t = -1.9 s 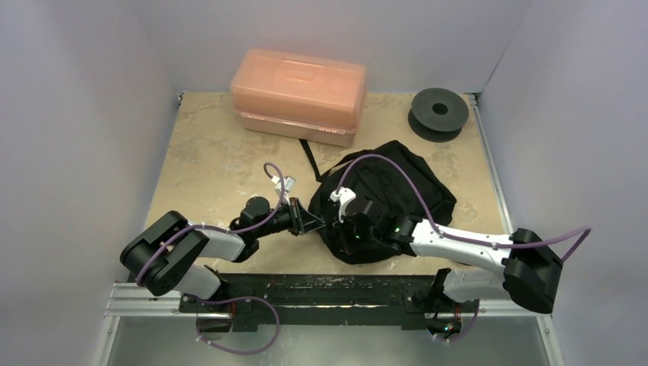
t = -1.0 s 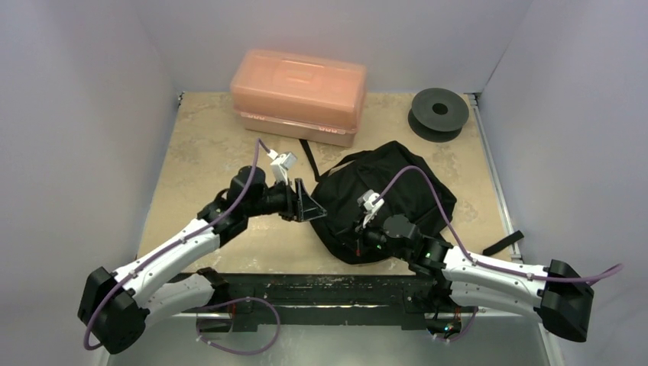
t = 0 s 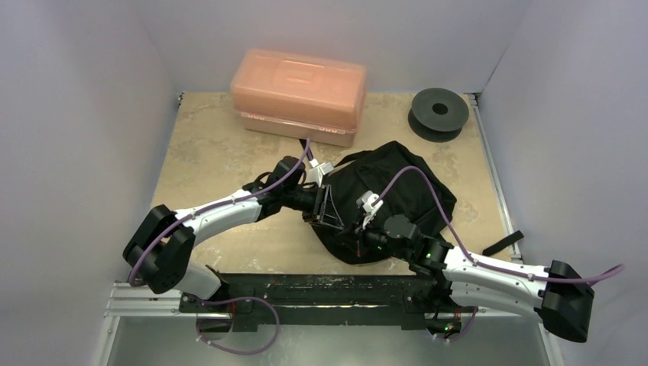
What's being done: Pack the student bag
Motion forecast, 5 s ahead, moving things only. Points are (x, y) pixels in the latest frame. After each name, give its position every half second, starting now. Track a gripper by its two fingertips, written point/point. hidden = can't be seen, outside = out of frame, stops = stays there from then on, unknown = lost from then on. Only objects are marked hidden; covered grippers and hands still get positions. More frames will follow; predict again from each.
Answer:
black backpack: (383, 202) (383, 202) (383, 202) (383, 202) (377, 206) (375, 208) (376, 209) (378, 209) (382, 215) stops
robot's left gripper: (340, 228)/(344, 228) (339, 231)/(341, 230) (339, 231)/(339, 231) (331, 229)/(331, 229) (313, 209)/(313, 209) (297, 180)/(297, 180) (303, 183)/(303, 183) (301, 177)/(301, 177) (311, 149)/(311, 149) (325, 199)/(334, 206) (323, 223)/(328, 235)
robot's right gripper: (337, 235)/(337, 235) (337, 235)/(337, 235) (338, 235)/(338, 235) (337, 244)/(353, 235) (342, 243)/(342, 243) (342, 251)/(352, 247) (299, 224)/(317, 212) (315, 216)/(315, 216) (327, 251)/(327, 251) stops

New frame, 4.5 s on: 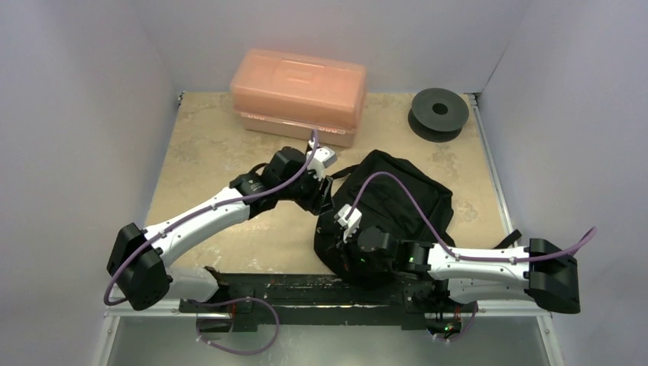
robot's left gripper: (325, 199)/(333, 206) (323, 223)/(328, 235) (328, 221)/(333, 234) (325, 221)/(333, 235) (308, 215)/(320, 218) (300, 228)/(312, 223) (299, 228)/(310, 222) (298, 235)/(308, 228) (307, 241)/(319, 229) (323, 234)/(325, 232) (317, 218)/(317, 218)
robot's right gripper: (328, 251)/(328, 251) (328, 251)/(328, 251) (328, 253)/(328, 253) (327, 255)/(330, 253) (333, 228)/(340, 221) (325, 235)/(332, 227) (322, 242)/(329, 232) (321, 236)/(322, 235) (323, 225)/(323, 225) (322, 213)/(322, 213) (338, 174)/(338, 174)

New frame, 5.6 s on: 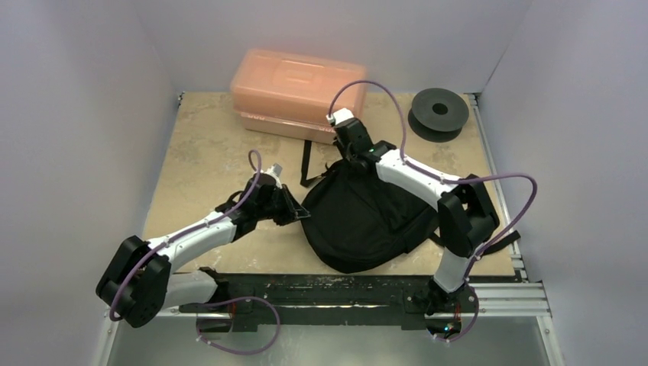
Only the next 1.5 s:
black backpack: (369, 213) (369, 215) (382, 203) (383, 203)
robot's left gripper: (309, 215)/(309, 215) (310, 222)/(310, 222) (315, 189)/(327, 185) (237, 146)/(262, 144)
robot's right gripper: (352, 156)/(358, 153) (352, 162)/(372, 157) (370, 145)/(401, 144) (421, 123)/(456, 130)

